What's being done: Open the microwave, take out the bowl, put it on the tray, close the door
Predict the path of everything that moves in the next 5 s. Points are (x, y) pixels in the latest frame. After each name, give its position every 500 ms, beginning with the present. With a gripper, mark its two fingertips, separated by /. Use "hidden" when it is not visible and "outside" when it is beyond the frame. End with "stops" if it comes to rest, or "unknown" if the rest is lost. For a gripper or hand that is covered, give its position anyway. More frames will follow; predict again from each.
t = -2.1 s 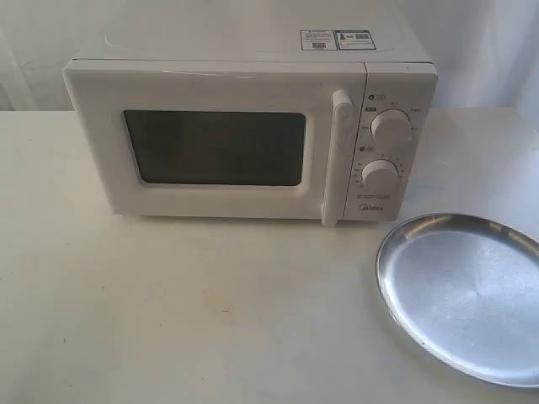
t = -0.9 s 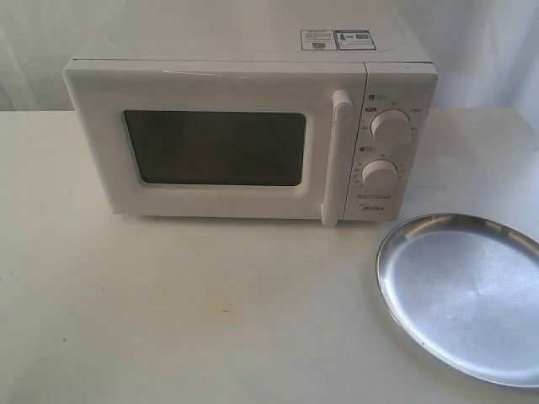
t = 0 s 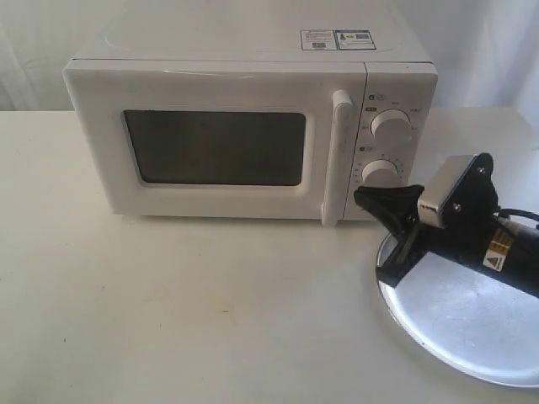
white microwave door: (216, 141) (216, 141) (216, 141) (216, 141) (216, 142) (209, 166) (206, 170) (173, 185) (125, 207) (77, 228) (61, 236)
black robot gripper: (355, 197)/(360, 189) (340, 180)/(362, 160) (322, 171)/(347, 157) (316, 167)/(342, 156) (313, 170)/(337, 159) (276, 213)/(287, 197) (269, 225)/(280, 206) (264, 218)/(273, 200) (260, 201)/(267, 186) (256, 185)/(261, 172) (227, 172)/(245, 146)

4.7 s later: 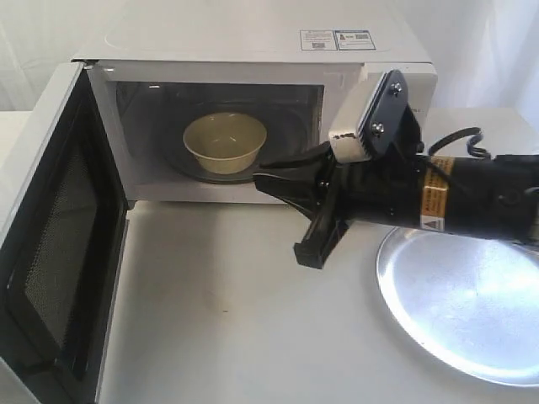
white microwave door: (61, 236) (61, 236) (61, 236) (61, 236) (61, 236) (61, 236) (61, 236) (61, 236) (61, 236) (61, 236) (145, 201)
cream bowl: (225, 142) (225, 142) (209, 142) (185, 142) (217, 199) (362, 219) (471, 252) (482, 258) (486, 261) stops
black robot gripper: (254, 179)/(259, 167) (214, 168)/(237, 135) (195, 162)/(222, 129) (187, 160)/(211, 137) (202, 227)/(220, 205) (330, 240)/(344, 223) (384, 252)/(399, 240) (285, 234)/(298, 223) (123, 187)/(129, 165) outside (126, 160)/(143, 156)

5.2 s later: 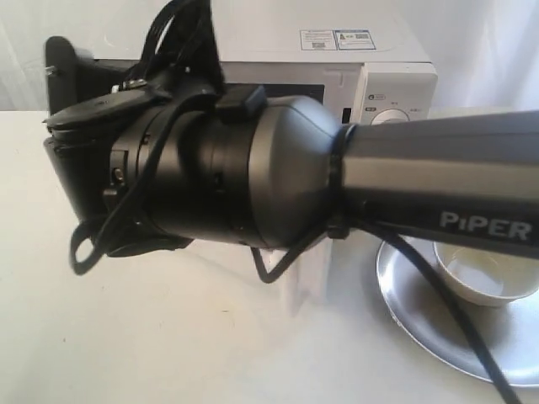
white microwave door: (200, 178) (213, 149) (216, 141) stops
black robot gripper: (126, 160)/(143, 156) (190, 146)/(205, 143) (259, 160)/(271, 156) (290, 177)/(302, 171) (372, 174)/(383, 168) outside outside outside outside outside outside

